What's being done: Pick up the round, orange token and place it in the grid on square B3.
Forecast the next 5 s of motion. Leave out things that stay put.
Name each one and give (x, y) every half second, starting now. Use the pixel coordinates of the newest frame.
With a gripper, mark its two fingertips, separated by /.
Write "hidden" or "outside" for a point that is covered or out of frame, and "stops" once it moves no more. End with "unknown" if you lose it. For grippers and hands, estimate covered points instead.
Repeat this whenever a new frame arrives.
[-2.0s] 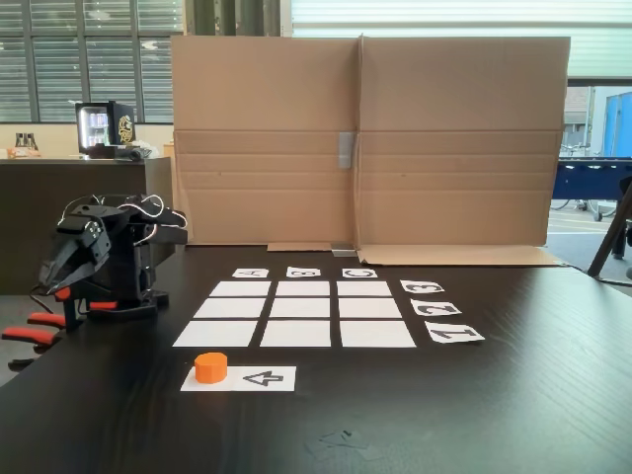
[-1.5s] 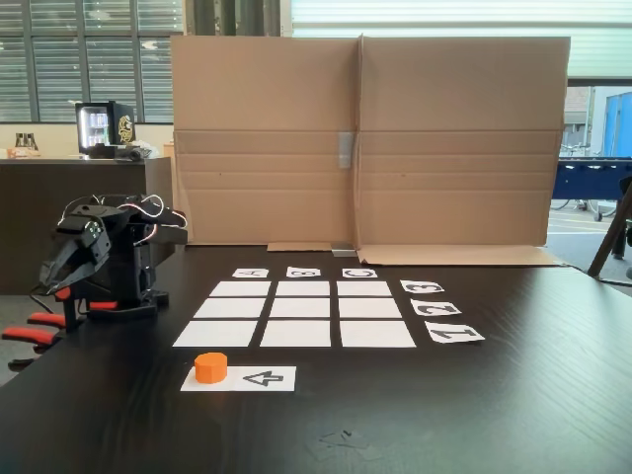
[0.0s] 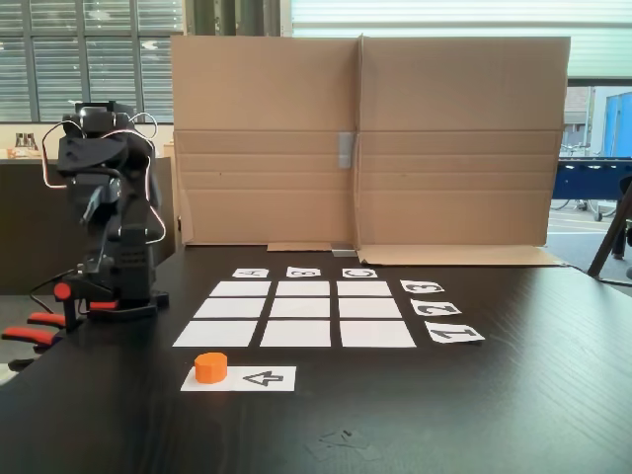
round orange token: (210, 367) (210, 367) (210, 367) (210, 367) (210, 367) (210, 367) (210, 367) (210, 367) (204, 367) (201, 321) (231, 251)
black robot gripper: (88, 234)/(84, 221) (122, 267)/(135, 256) (156, 300)/(185, 291) (177, 325)/(207, 321) (197, 341)/(227, 341) (209, 350)/(239, 353) (209, 355)/(232, 362) (204, 360)/(217, 369) (197, 362)/(204, 371) (192, 317)/(203, 319) (219, 252)/(239, 244)

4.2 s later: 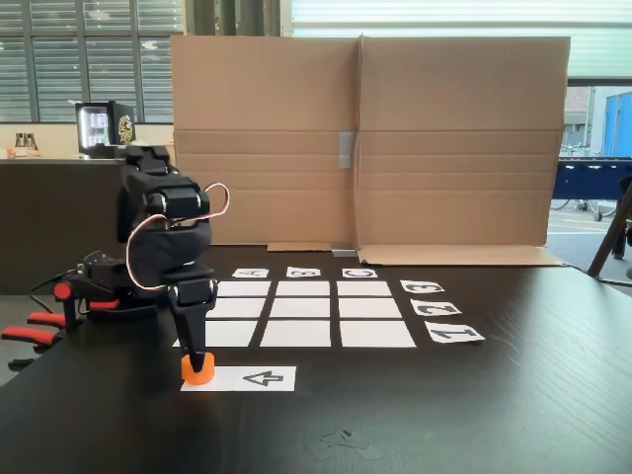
round orange token: (199, 368) (203, 289) (258, 228) (279, 222) (287, 251) (296, 273) (302, 281) stops
black robot gripper: (191, 362)/(197, 371) (193, 288)/(207, 285) (245, 231)/(268, 219) (269, 226)/(291, 214) (274, 244)/(300, 240) (282, 265)/(308, 265) (289, 275)/(319, 266) (284, 282)/(331, 263) (273, 269)/(320, 235) (167, 261)/(179, 238) (77, 283)/(76, 271)

